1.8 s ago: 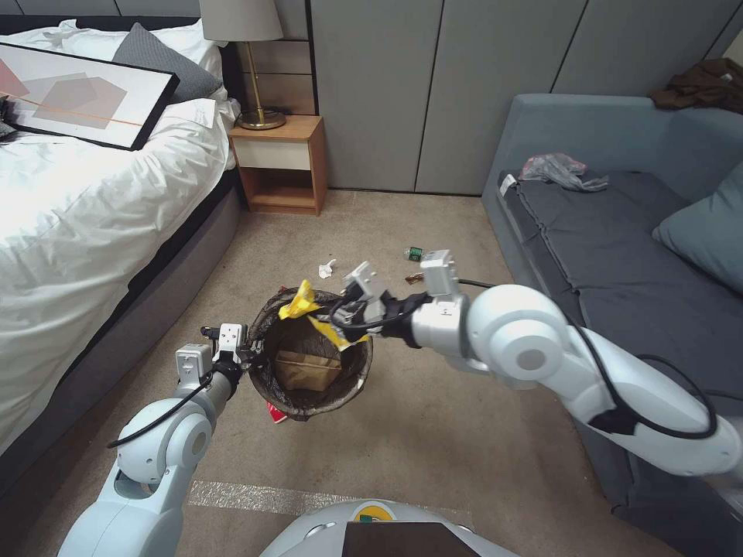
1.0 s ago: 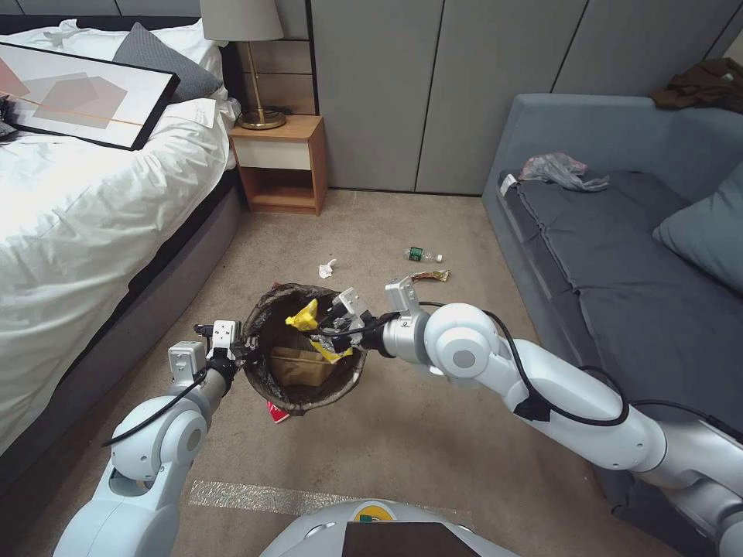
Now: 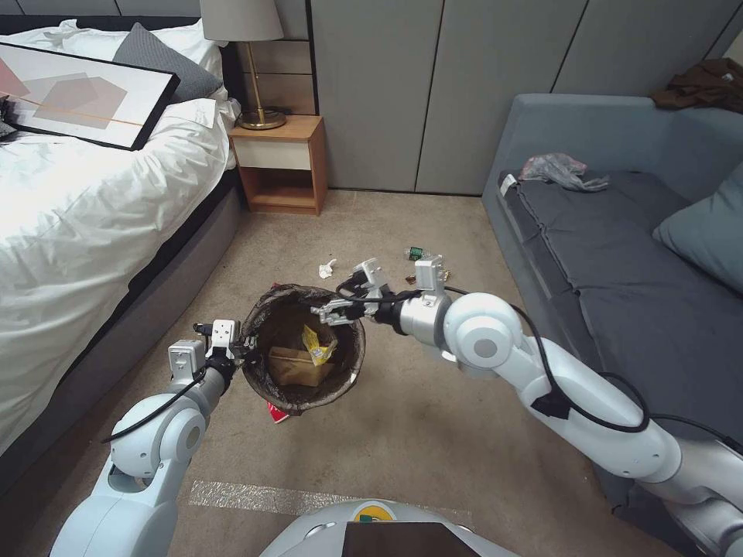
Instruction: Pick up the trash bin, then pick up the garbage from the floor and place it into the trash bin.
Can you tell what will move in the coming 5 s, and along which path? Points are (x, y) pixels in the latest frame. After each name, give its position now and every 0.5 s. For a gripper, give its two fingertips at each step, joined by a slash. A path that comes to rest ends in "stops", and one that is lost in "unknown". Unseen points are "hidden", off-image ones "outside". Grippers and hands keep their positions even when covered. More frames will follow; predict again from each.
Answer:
red and white packet: hidden (431, 328) (431, 328) (436, 354) (441, 379) (447, 402) (450, 416) (452, 421) stops
long gold foil wrapper: (427, 276) (427, 276) (427, 276) (431, 294) (436, 312) (439, 328) (442, 337) stops
robot's right gripper: (331, 298)/(296, 316) (372, 268)/(333, 279) (555, 324)/(504, 317) (549, 315)/(500, 309) (544, 315)/(497, 309) (542, 318)/(494, 312) (535, 318)/(488, 315) (470, 360)/(434, 359) (471, 382)/(436, 391) (456, 407)/(427, 431) (455, 412)/(429, 437)

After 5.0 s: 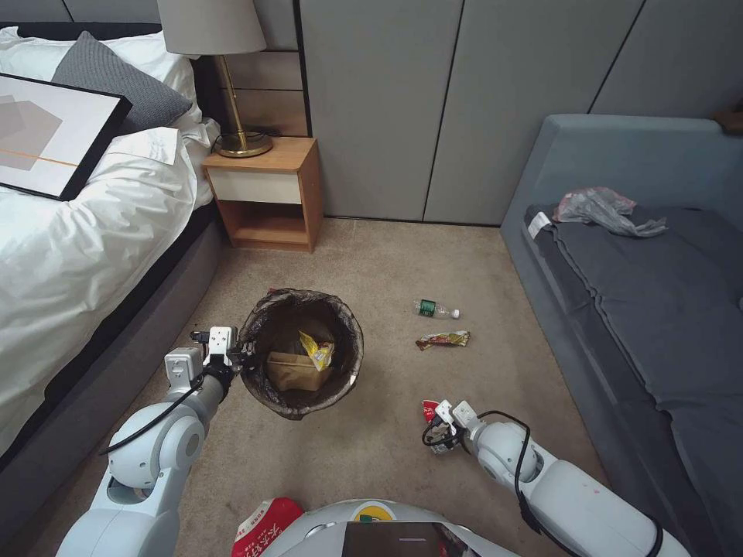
red and white packet: (449, 422) (448, 422) (447, 422) (447, 409) (430, 339) (377, 279) (307, 296) (282, 329) (297, 340) (300, 363) (306, 362)
robot's right gripper: (455, 412)/(429, 437) (460, 415)/(435, 438) (456, 423)/(445, 432) (453, 421)/(453, 421) (440, 343)/(440, 343) (383, 263)/(383, 263) (298, 311)/(298, 311) (288, 330)/(287, 332) (314, 316)/(296, 333) (335, 271)/(301, 286) (514, 178)/(467, 181)

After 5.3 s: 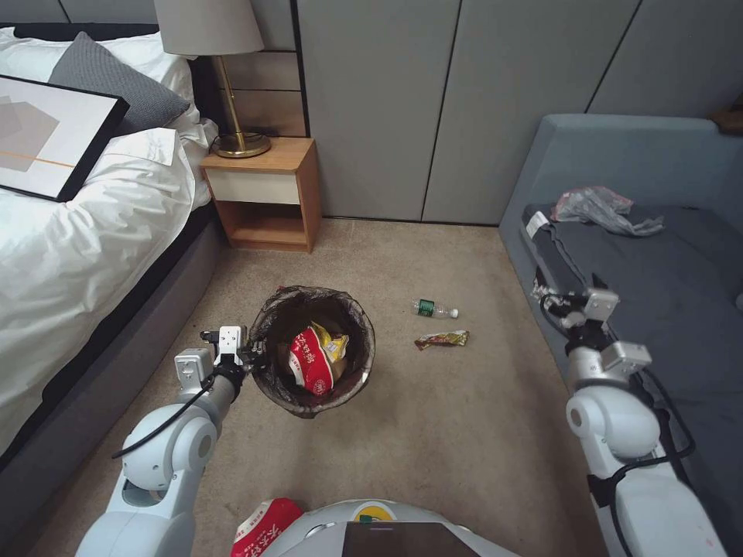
trash bin with black liner: (312, 350) (314, 354) (312, 355) (310, 356) (307, 356) (306, 357) (305, 359) stops
yellow snack wrapper: (330, 346) (332, 349) (329, 349) (328, 350) (326, 351) (324, 352) (323, 355) stops
red and white packet: (310, 361) (312, 365) (309, 366) (307, 366) (306, 366) (304, 367) (302, 370) stops
long gold foil wrapper: (443, 340) (444, 343) (449, 360) (457, 393) (462, 412) (462, 411) (462, 411) hidden (462, 411) stops
robot's right gripper: (602, 250)/(546, 244) (576, 303)/(525, 295) (546, 296)/(498, 290) (544, 295)/(496, 291) (545, 294)/(497, 290) (510, 302)/(472, 319) (462, 348)/(441, 374) (425, 370)/(410, 402) (429, 389)/(416, 424) (434, 401)/(422, 438) (446, 406)/(433, 442)

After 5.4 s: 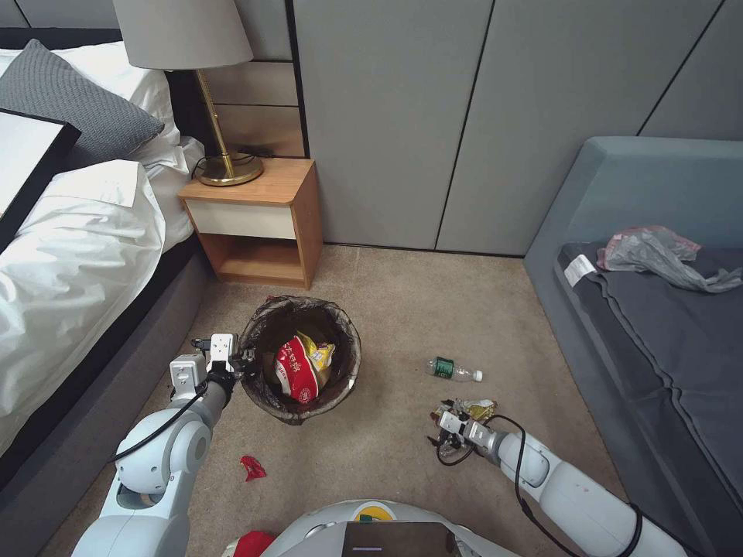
long gold foil wrapper: (464, 412) (464, 412) (466, 412) (472, 408) (471, 408) (474, 408) (474, 364) (439, 287) (370, 294) (297, 323) (293, 340)
robot's left gripper: (257, 337)/(257, 337) (257, 338)/(257, 337) (257, 337)/(258, 337) (257, 338)/(257, 338) (257, 339)/(257, 339) (258, 340)/(258, 340) (258, 339)/(258, 339) (266, 343)/(266, 343) (270, 346)/(270, 346) (271, 346)/(271, 346) (267, 342)/(267, 342)
robot's right gripper: (453, 411)/(440, 446) (453, 418)/(442, 448) (456, 419)/(445, 449) (470, 415)/(460, 437) (465, 419)/(460, 428) (467, 415)/(467, 415) (461, 374)/(461, 374) (446, 285)/(445, 285) (387, 246)/(387, 246) (296, 289)/(296, 290) (286, 340)/(286, 340)

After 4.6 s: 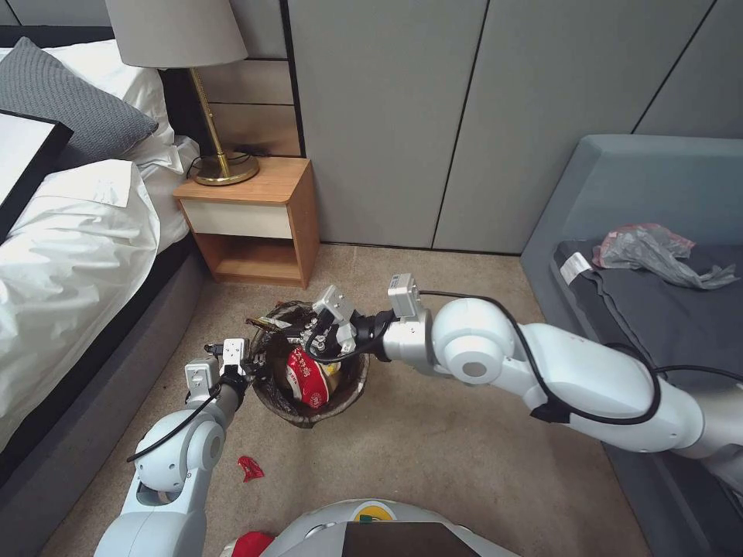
long gold foil wrapper: (282, 328) (296, 342) (294, 355) (294, 352) (303, 352) (325, 369) stops
robot's right gripper: (278, 317)/(278, 317) (290, 341)/(289, 343) (307, 318)/(287, 332) (364, 238)/(330, 248) (507, 199)/(462, 204) (594, 265)/(540, 260) (565, 313)/(516, 304) (562, 310)/(513, 303) (558, 308)/(510, 302) (548, 308)/(500, 304) (546, 310)/(498, 306)

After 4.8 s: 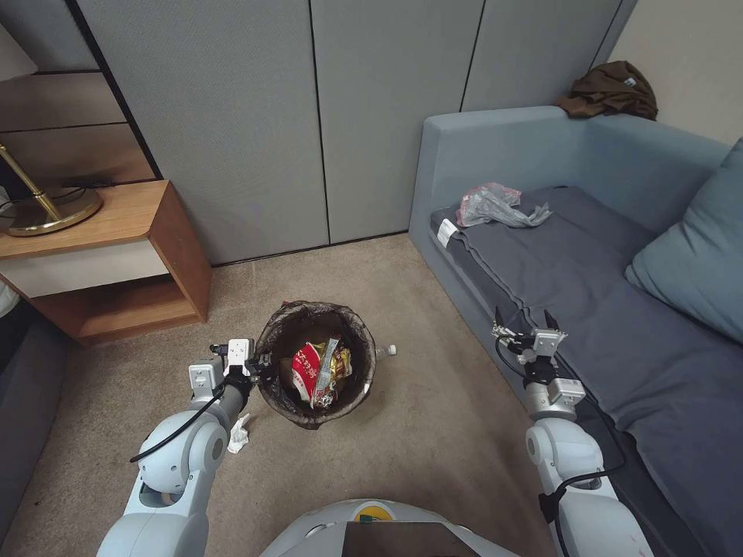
robot's right gripper: (547, 310)/(499, 306) (542, 311)/(495, 308) (540, 312)/(494, 308) (541, 312)/(494, 309) (541, 312)/(494, 309) (541, 312)/(494, 309) (540, 312)/(493, 309) (539, 312)/(493, 309) (534, 313)/(488, 311) stops

